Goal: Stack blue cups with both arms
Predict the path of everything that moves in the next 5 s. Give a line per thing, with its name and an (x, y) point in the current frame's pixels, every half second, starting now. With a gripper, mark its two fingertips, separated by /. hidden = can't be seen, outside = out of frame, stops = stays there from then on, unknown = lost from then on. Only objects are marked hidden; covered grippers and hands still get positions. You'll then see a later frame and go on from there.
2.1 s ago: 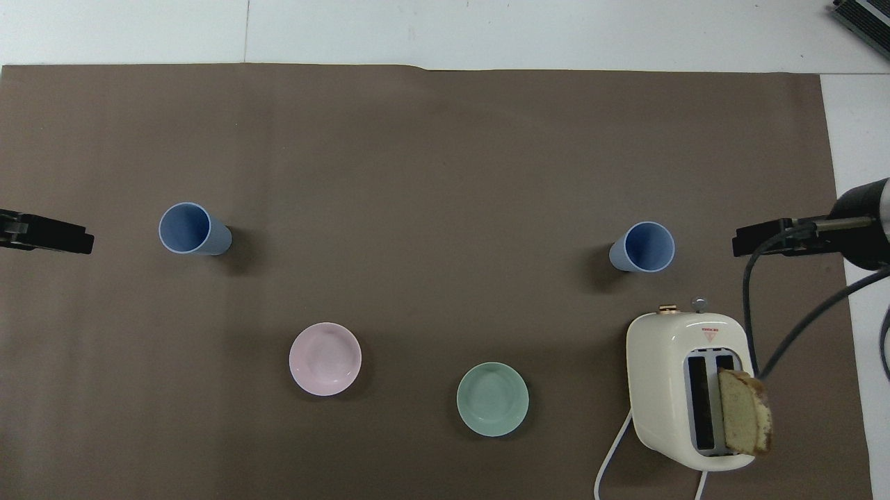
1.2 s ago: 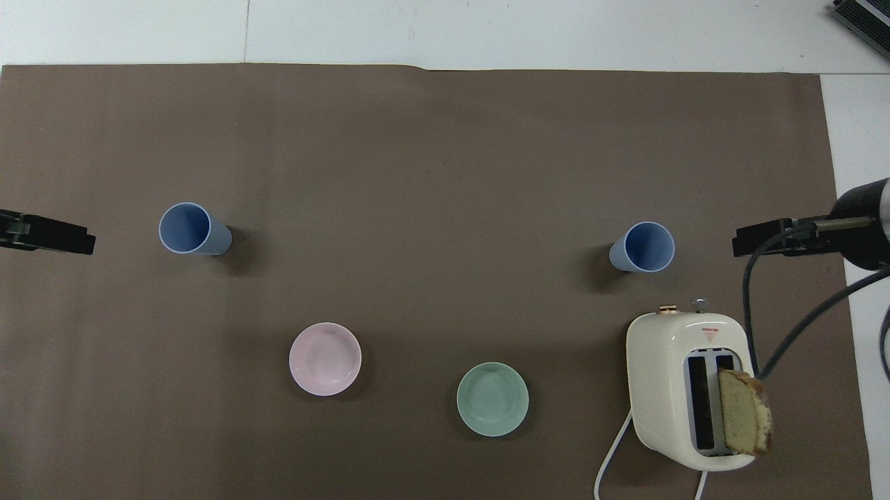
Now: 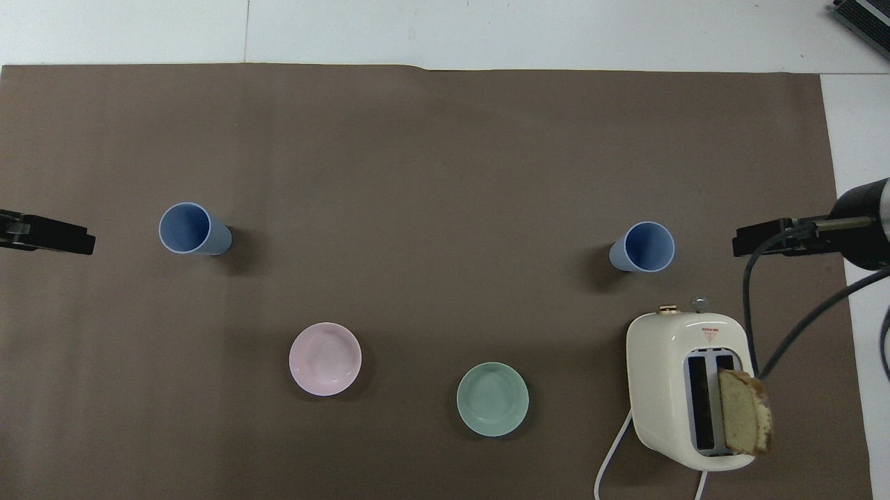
blue cup: (193, 231) (193, 231) (193, 231) (193, 231) (193, 231) (194, 231) (196, 228) (213, 222) (276, 220) (359, 230) (401, 246)
robot's left gripper: (84, 243)/(7, 235) (87, 240)/(11, 232) (126, 233)/(58, 226) (162, 232)/(101, 226) (184, 224)/(129, 218) (189, 222)/(142, 218) (189, 226)/(167, 224) (174, 219)/(172, 219) (257, 218)/(255, 218) (344, 231)/(342, 231) (380, 245)/(379, 245)

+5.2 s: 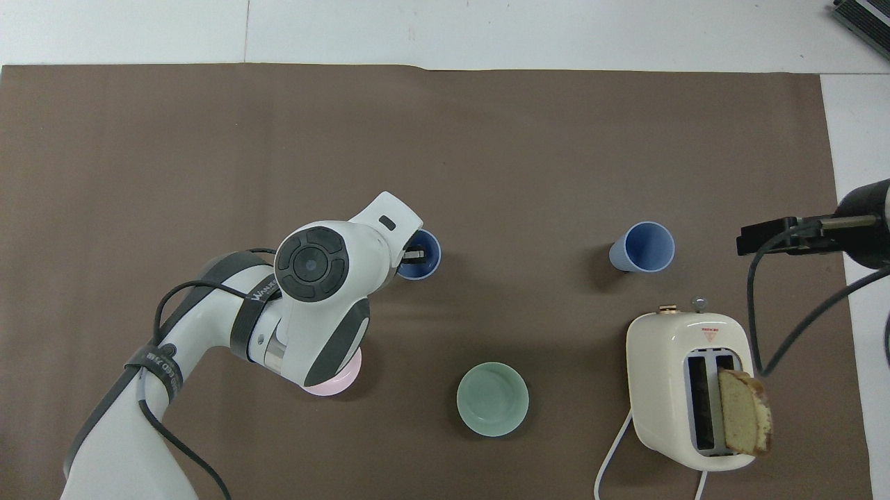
blue cup: (644, 247) (644, 247) (644, 247) (644, 247) (644, 247) (642, 248) (632, 238) (568, 220) (464, 232) (422, 241) (415, 239)
robot's left gripper: (396, 253)/(388, 254) (399, 246)/(365, 250) (340, 235)/(283, 240) (208, 225)/(144, 221) (111, 220)/(38, 215) (87, 229)/(11, 225) stops
robot's right gripper: (819, 244)/(743, 246) (792, 247)/(721, 248) (741, 239)/(681, 239) (713, 239)/(660, 238) (701, 248)/(650, 248) (675, 250)/(662, 250) (657, 239)/(655, 239) (600, 221)/(597, 221) (494, 237)/(491, 237) (451, 248)/(447, 248) (447, 243)/(444, 242)

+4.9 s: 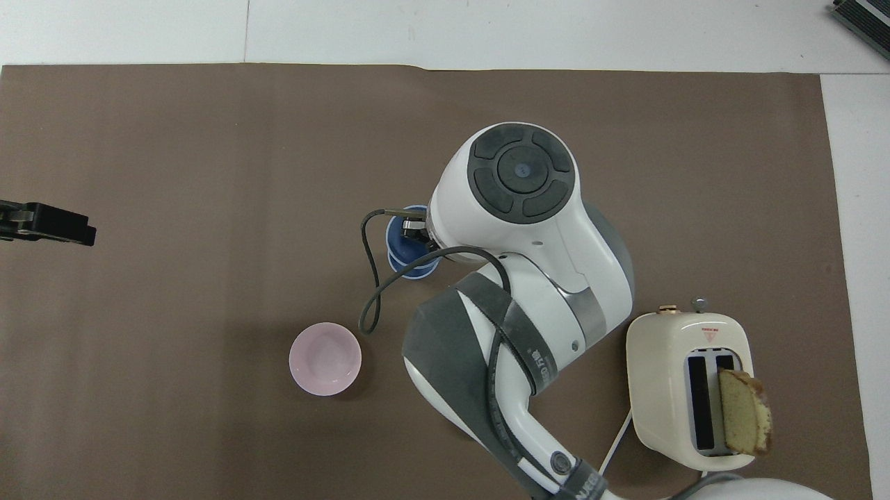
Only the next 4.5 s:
robot's right gripper: (448, 244)/(445, 243) (444, 246)/(441, 245) (440, 253)/(438, 252) (451, 257)/(422, 252) (481, 249)/(423, 238) (605, 218)/(537, 214) (743, 212)/(663, 214) (814, 221)/(735, 223) (809, 229)/(730, 231) (806, 231)/(729, 231)

